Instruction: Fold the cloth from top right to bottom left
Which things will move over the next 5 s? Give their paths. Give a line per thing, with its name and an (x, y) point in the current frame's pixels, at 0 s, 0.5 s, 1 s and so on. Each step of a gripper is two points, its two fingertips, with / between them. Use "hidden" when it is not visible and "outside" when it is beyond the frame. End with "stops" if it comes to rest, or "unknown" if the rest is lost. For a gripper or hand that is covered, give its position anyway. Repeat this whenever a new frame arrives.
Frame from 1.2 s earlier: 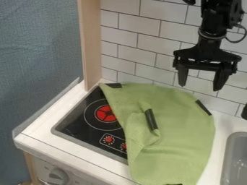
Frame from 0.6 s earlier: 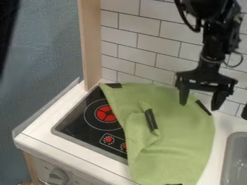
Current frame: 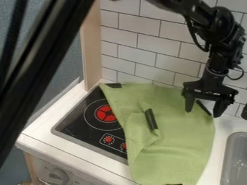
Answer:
green cloth: (164, 131) (165, 131) (167, 131) (168, 131) (169, 131) (165, 132) (159, 136) (154, 140) (154, 142) stops
black robot gripper: (188, 112)/(216, 117) (194, 117)/(218, 122) (200, 117)/(215, 120) (202, 116)/(212, 118) (203, 114)/(211, 116) (188, 109)/(195, 109) (164, 105)/(171, 106) (143, 110)/(152, 111) (132, 117)/(150, 120) (121, 123)/(147, 128) (118, 110)/(149, 116)

